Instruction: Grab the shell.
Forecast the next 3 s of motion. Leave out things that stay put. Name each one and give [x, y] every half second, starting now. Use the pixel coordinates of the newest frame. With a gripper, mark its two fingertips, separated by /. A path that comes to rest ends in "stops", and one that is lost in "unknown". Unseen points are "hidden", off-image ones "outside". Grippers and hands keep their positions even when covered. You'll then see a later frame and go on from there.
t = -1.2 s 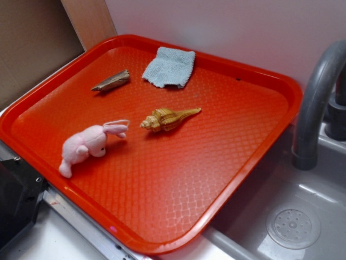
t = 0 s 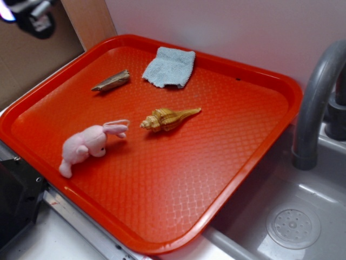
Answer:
tan spiral seashell: [167, 119] [167, 119] [168, 120] [169, 121] [161, 110] [128, 76] [76, 36]
robot's right gripper: [28, 16]/[54, 28] [109, 44]/[134, 62] [152, 84]/[171, 105] [166, 113]/[181, 139] [163, 116]/[176, 137] [130, 73]/[148, 89] [40, 14]/[61, 23]

